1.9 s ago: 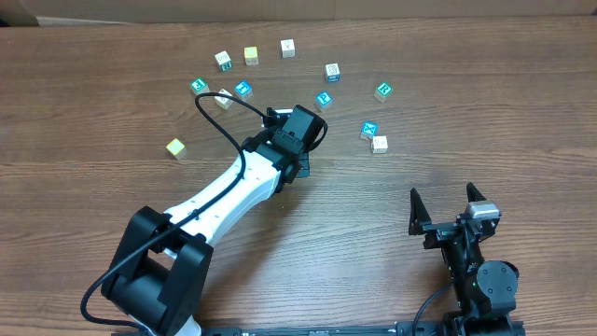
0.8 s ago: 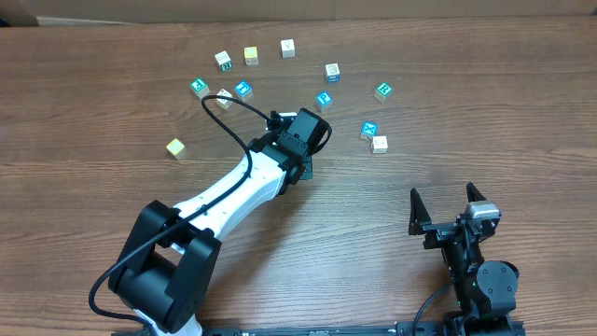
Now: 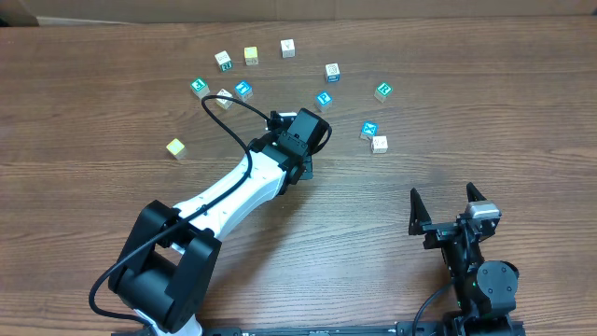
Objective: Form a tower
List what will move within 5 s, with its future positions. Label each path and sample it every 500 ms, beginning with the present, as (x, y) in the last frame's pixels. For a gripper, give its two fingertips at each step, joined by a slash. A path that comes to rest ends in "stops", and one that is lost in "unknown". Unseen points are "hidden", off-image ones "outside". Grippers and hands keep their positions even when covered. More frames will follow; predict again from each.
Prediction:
robot's left gripper: (282, 162)/(290, 161) (280, 163)/(291, 162) (276, 163)/(295, 162) (276, 163)/(296, 162) (265, 105)/(303, 105) (266, 92)/(308, 99) (282, 113)/(306, 122) (290, 114)/(300, 117) (290, 110)/(297, 113) (273, 98)/(282, 99) (285, 140)/(293, 140)

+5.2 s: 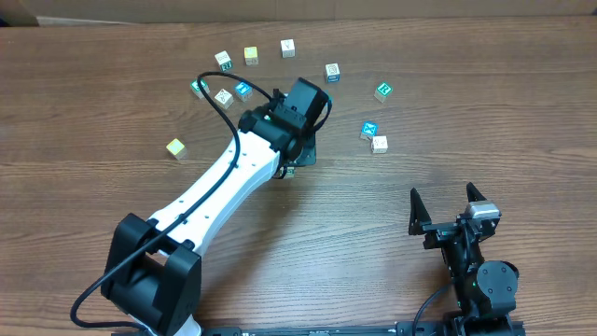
robot's left gripper: (287, 150)/(296, 150) (281, 156)/(290, 155) (279, 155)/(287, 155) (279, 155)/(288, 155) (280, 154)/(289, 154) (278, 154)/(290, 154) (276, 154)/(293, 153) (272, 154)/(298, 152) (270, 139)/(308, 139) (261, 105)/(310, 103) (260, 105)/(309, 103)

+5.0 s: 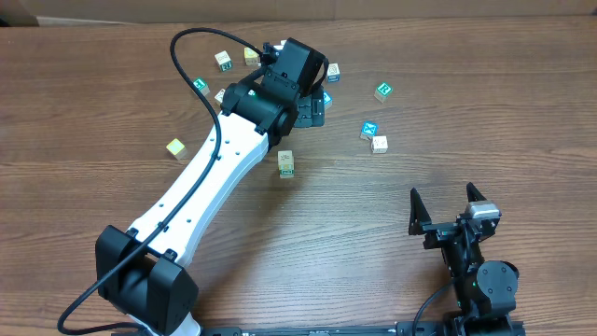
robot's left gripper: (260, 105)/(309, 103) (260, 105)/(309, 103) (260, 105)/(309, 103) (260, 105)/(309, 103) (260, 105)/(309, 103) (264, 101)/(313, 98) (263, 125)/(305, 123) (261, 127)/(308, 121) (170, 126)/(211, 102) (148, 132)/(187, 105) (147, 132)/(187, 105)

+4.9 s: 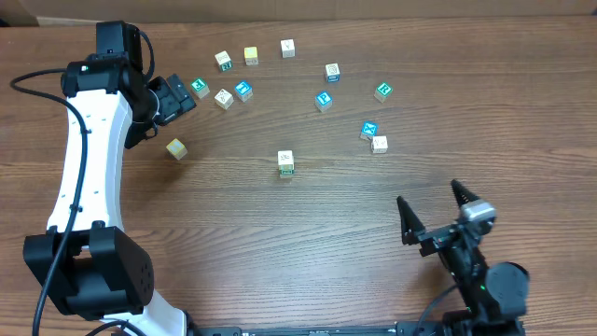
robot's right gripper: (401, 198)/(448, 182) (425, 149)/(480, 135) (383, 100)/(420, 101) (315, 121)/(355, 126) (272, 151)/(310, 151) (266, 149)/(311, 147) (267, 154)/(311, 151) (271, 157)/(306, 155) (270, 170)/(304, 167) (276, 173)/(302, 171) (282, 171)/(298, 170)

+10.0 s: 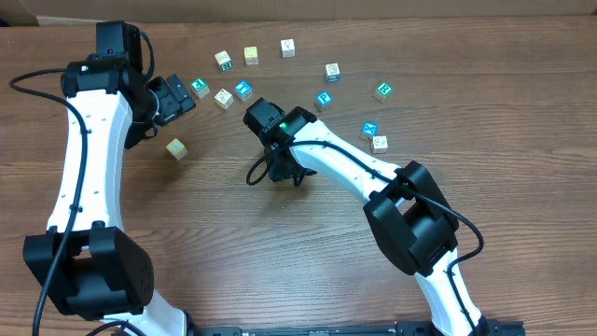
robot's right gripper: (284, 171)/(303, 167) (279, 172)/(307, 166) (266, 154)/(307, 146) (301, 107)/(346, 106) (360, 94)/(404, 101) (371, 99)/(413, 109) (307, 122)/(349, 121) (283, 147)/(327, 142) (270, 155)/(314, 148) (278, 167)/(315, 162) (273, 163)/(315, 159)

